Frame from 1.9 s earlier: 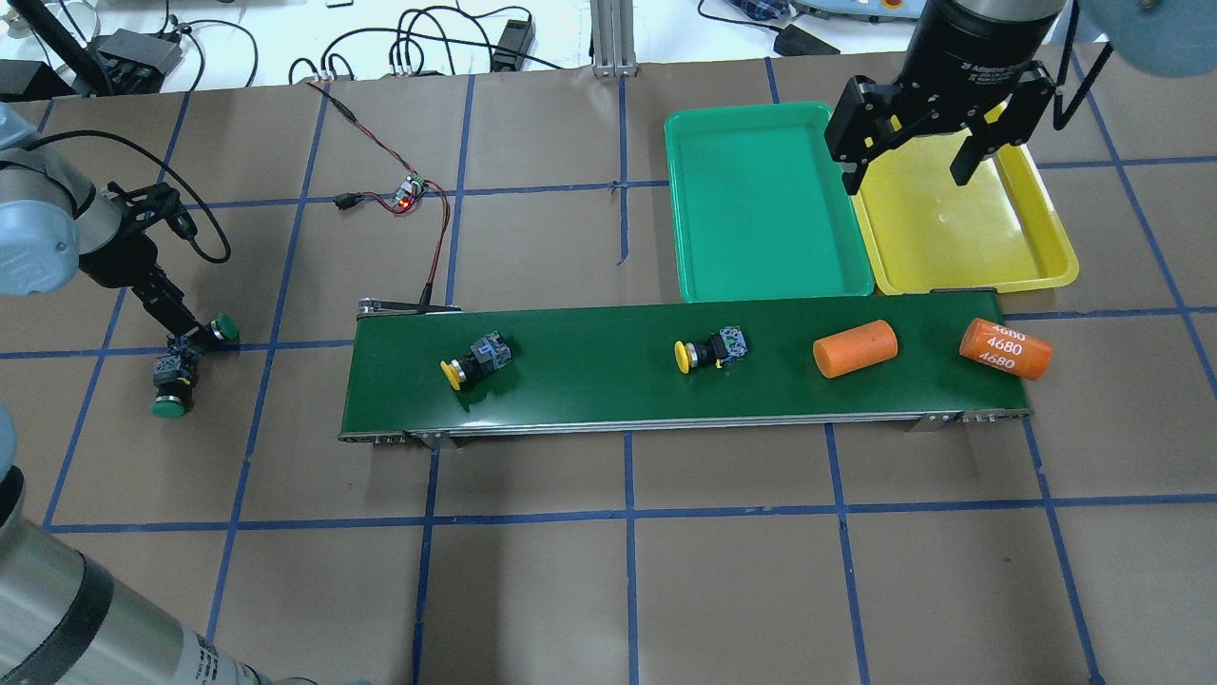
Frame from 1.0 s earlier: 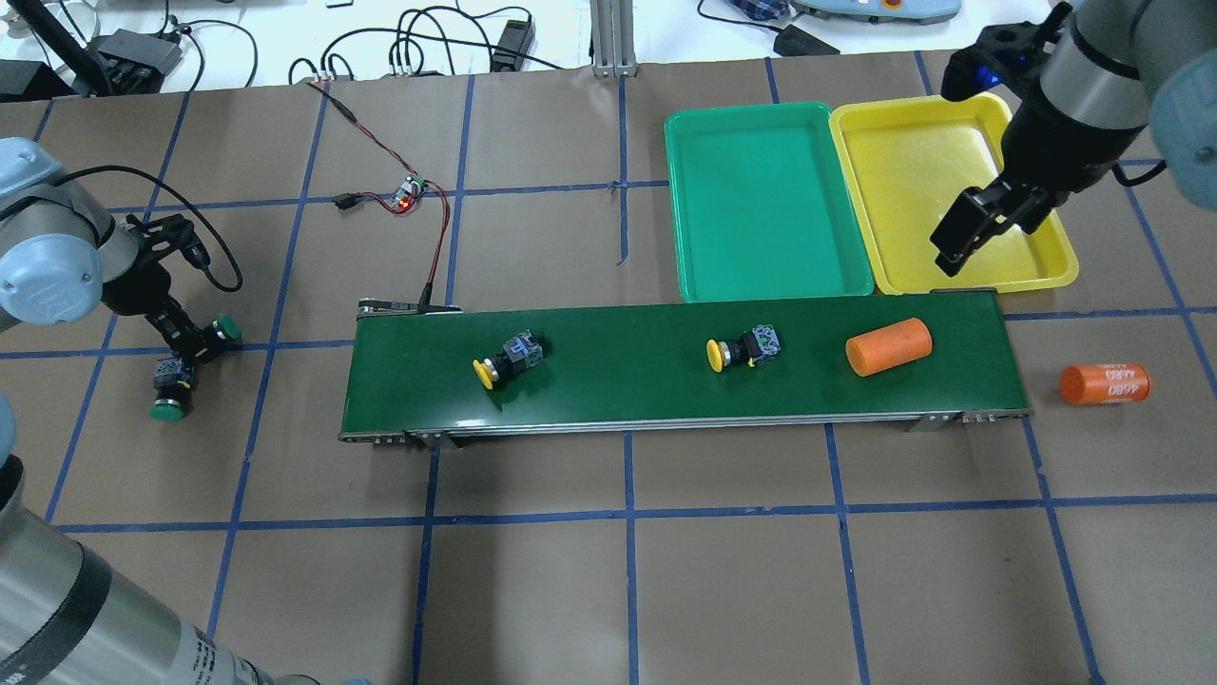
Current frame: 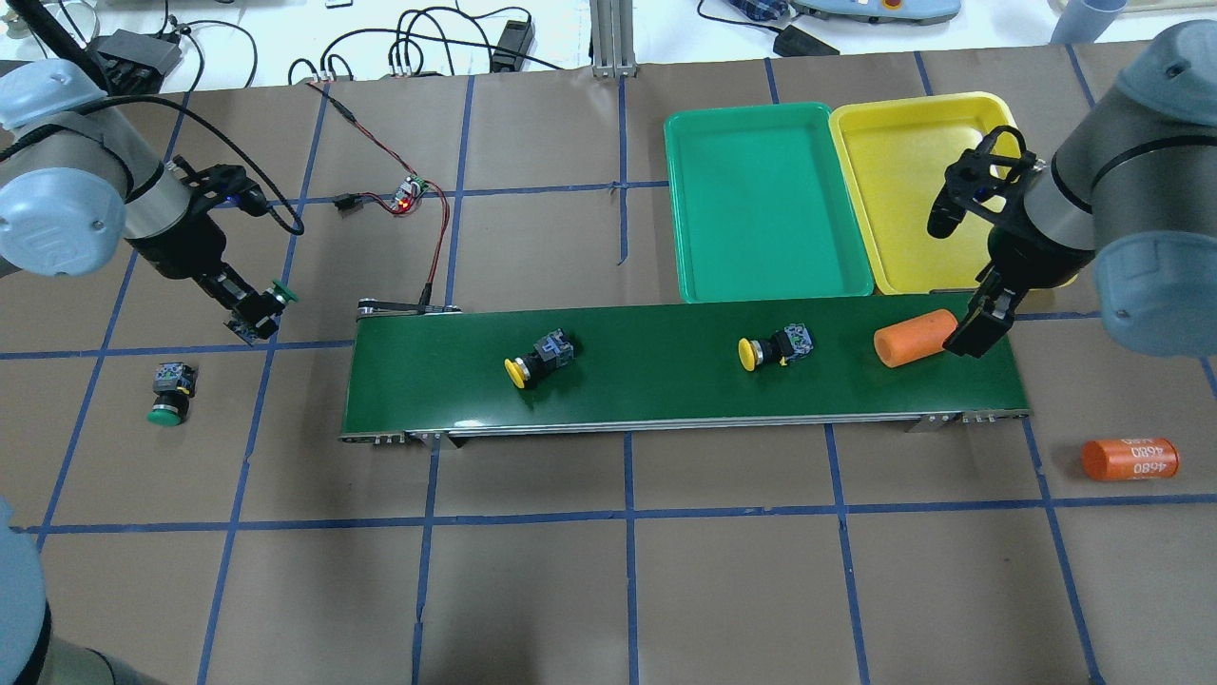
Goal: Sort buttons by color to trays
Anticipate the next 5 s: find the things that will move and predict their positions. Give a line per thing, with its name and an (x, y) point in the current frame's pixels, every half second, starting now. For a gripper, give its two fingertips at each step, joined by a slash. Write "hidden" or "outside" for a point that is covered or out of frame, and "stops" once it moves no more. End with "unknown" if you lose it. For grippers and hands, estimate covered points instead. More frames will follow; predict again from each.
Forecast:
yellow push button: (776, 346) (793, 346) (809, 346) (826, 344) (843, 345) (858, 339) (875, 310) (928, 245) (960, 211) (947, 249) (949, 249)
yellow push button: (540, 358) (557, 358) (573, 358) (590, 356) (607, 356) (622, 355) (639, 354) (654, 354) (670, 354) (684, 352) (700, 352)
green push button: (262, 310) (360, 346) (417, 350) (430, 349) (444, 351) (459, 352) (474, 352) (489, 351) (505, 350) (519, 350) (534, 350)
plain orange cylinder: (917, 337) (929, 332) (948, 329) (956, 329) hidden hidden (1019, 331) (1046, 315) (1061, 306) stops
robot's left gripper: (261, 323)/(274, 334) (355, 359)/(370, 370) (409, 358)/(421, 373) (420, 353)/(429, 372) (401, 328)/(419, 367) (267, 298)/(307, 336) (172, 345)/(234, 350) (154, 370)/(217, 363) (150, 375)/(210, 368) (167, 391)/(216, 385) (177, 390)/(206, 387)
robot's right gripper: (952, 343)/(984, 282) (932, 360)/(951, 293) (907, 358)/(909, 289) (881, 356)/(870, 289) (877, 362)/(863, 297) (875, 357)/(866, 318) (889, 326)/(883, 297) (958, 229)/(958, 201) (976, 219)/(976, 193) (978, 242)/(977, 191) (986, 306)/(974, 242)

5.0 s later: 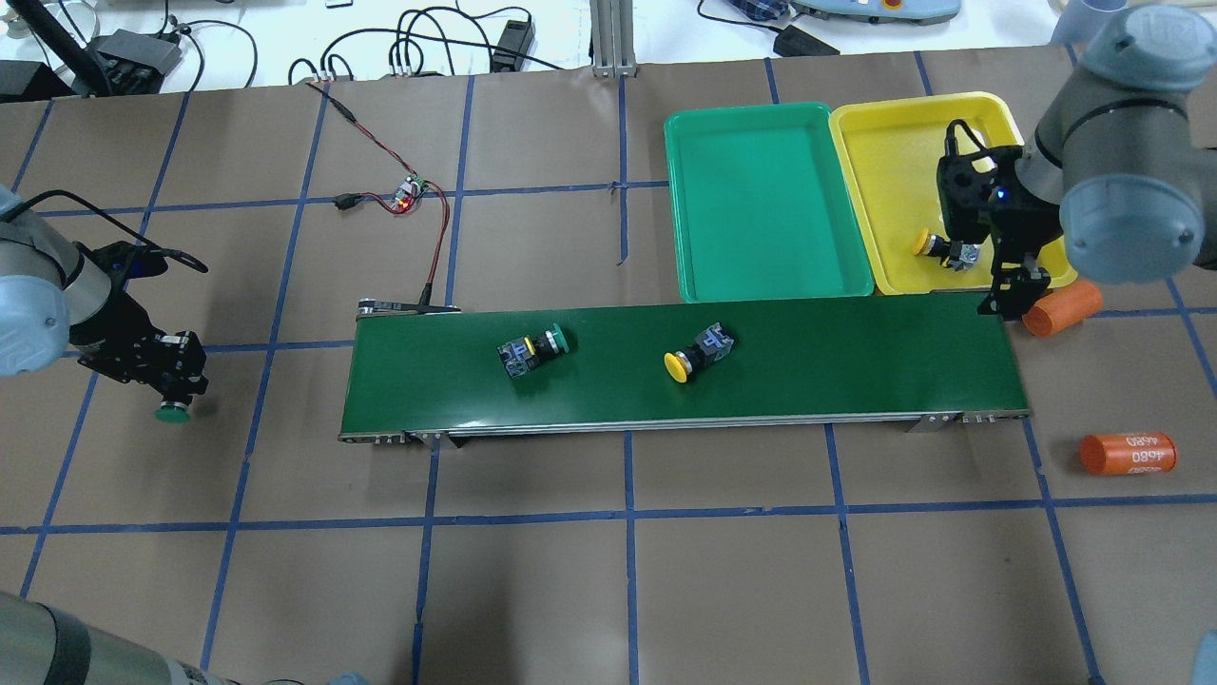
yellow push button: (700, 352) (716, 352) (732, 350) (749, 350) (764, 350) (776, 350) (791, 336) (835, 261) (884, 216) (933, 203) (927, 201)
green push button: (534, 350) (551, 349) (566, 348) (582, 347) (597, 346) (611, 346) (626, 346) (642, 345) (657, 344) (671, 344) (687, 344)
green push button: (177, 388) (262, 374) (341, 370) (390, 368) (424, 367) (447, 367) (462, 367) (477, 366) (492, 365) (507, 363) (522, 363)
robot's left gripper: (177, 389)/(206, 386) (250, 363)/(278, 370) (365, 365)/(380, 387) (408, 364)/(410, 393) (436, 356)/(437, 385) (440, 325)/(444, 379) (402, 278)/(434, 334) (339, 267)/(410, 294) (286, 272)/(377, 283) (294, 274)/(388, 270) (288, 267)/(383, 261)
robot's right gripper: (986, 307)/(974, 243) (947, 331)/(925, 264) (897, 338)/(869, 273) (865, 340)/(837, 276) (847, 344)/(820, 279) (816, 351)/(793, 291) (811, 341)/(800, 311) (843, 288)/(837, 262) (937, 197)/(934, 173) (979, 214)/(978, 177) (987, 230)/(983, 170)

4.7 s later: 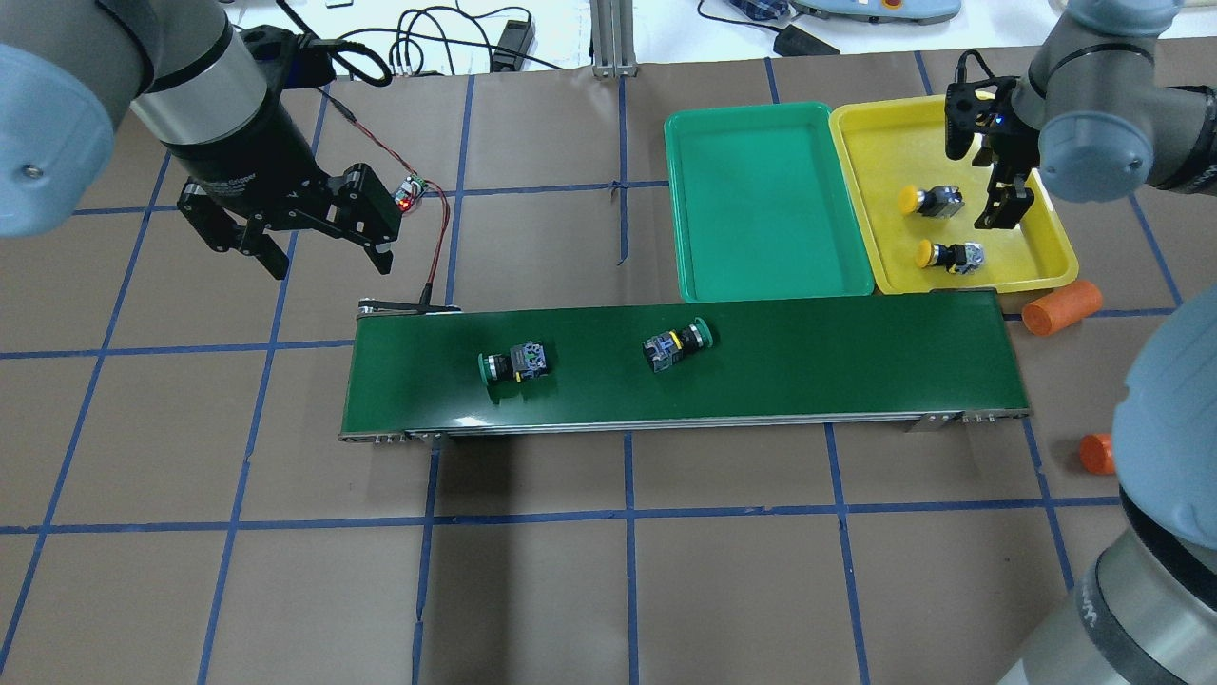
green push button: (679, 344) (694, 343) (709, 342) (725, 342) (740, 342) (757, 341) (770, 341) (784, 341) (799, 341) (807, 323) (806, 252)
green push button: (513, 363) (529, 362) (545, 362) (560, 362) (576, 361) (591, 360) (605, 360) (621, 360) (636, 359) (651, 358) (667, 358)
robot's right gripper: (985, 219)/(985, 166) (990, 252)/(981, 188) (952, 324)/(932, 254) (919, 336)/(898, 267) (896, 339)/(873, 273) (894, 346)/(871, 280) (888, 346)/(860, 281) (848, 354)/(821, 289) (823, 359)/(799, 294) (822, 342)/(808, 304) (817, 260)/(812, 237)

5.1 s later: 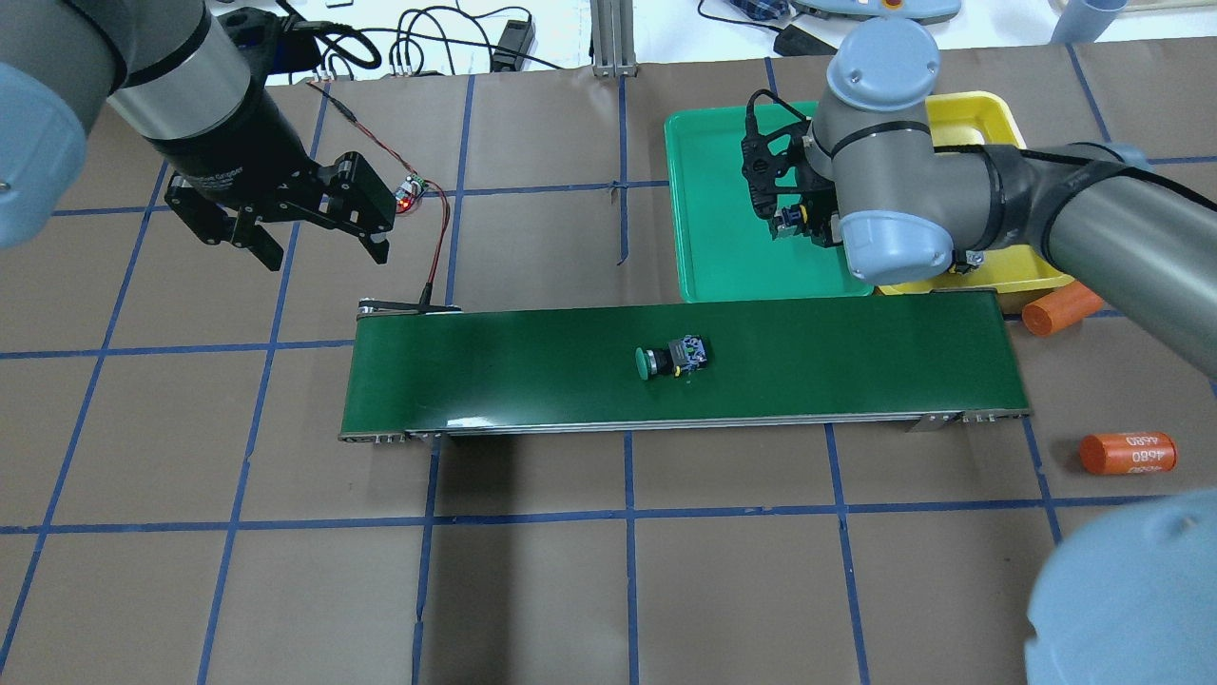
green push button: (671, 358) (687, 356) (704, 356) (722, 355) (738, 354) (756, 354) (774, 354) (791, 353) (809, 352) (823, 348) (821, 303)
robot's right gripper: (814, 229)/(810, 206) (826, 219)/(822, 196) (856, 248)/(846, 189) (896, 303)/(885, 235) (893, 368)/(880, 299) (876, 367)/(862, 299) (870, 371)/(857, 303) (864, 372)/(850, 305) (851, 376)/(837, 311) (845, 364)/(837, 328) (842, 310)/(837, 281)

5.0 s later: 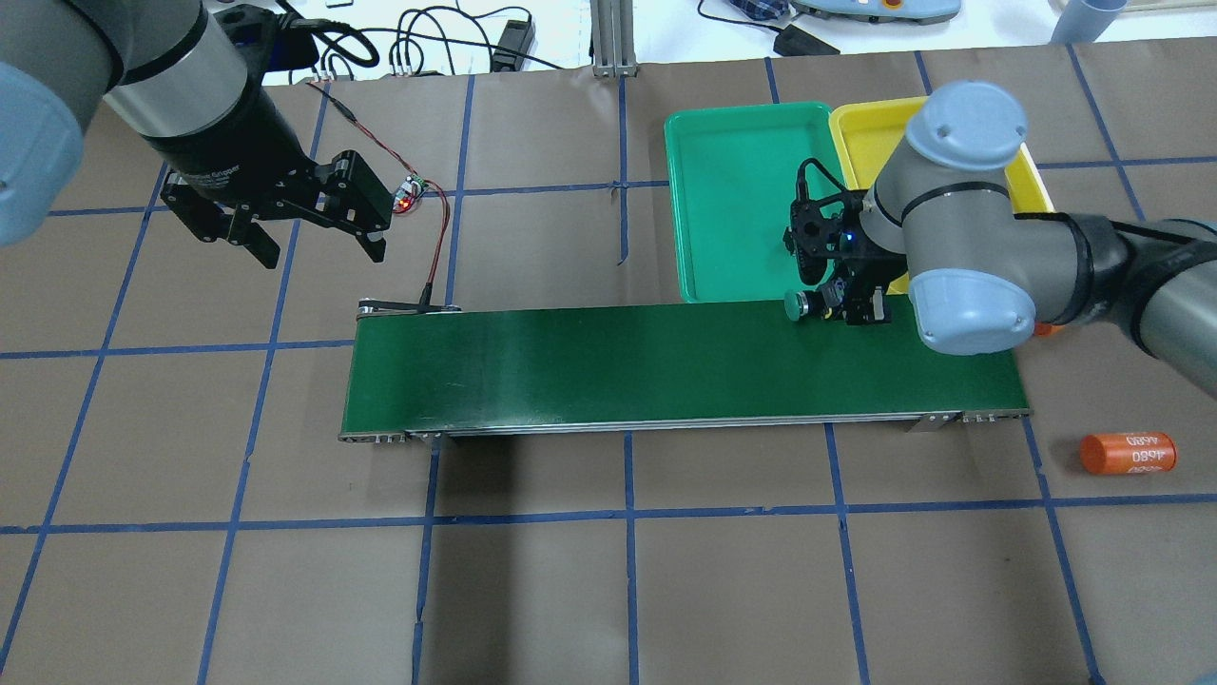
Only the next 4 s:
green push button: (821, 303) (818, 282) (814, 262) stops
robot's right gripper: (842, 308)/(837, 279) (821, 244)/(818, 219) (831, 243)/(825, 190) (857, 224)/(870, 157) (844, 209)/(909, 161) (828, 180)/(921, 165) stops

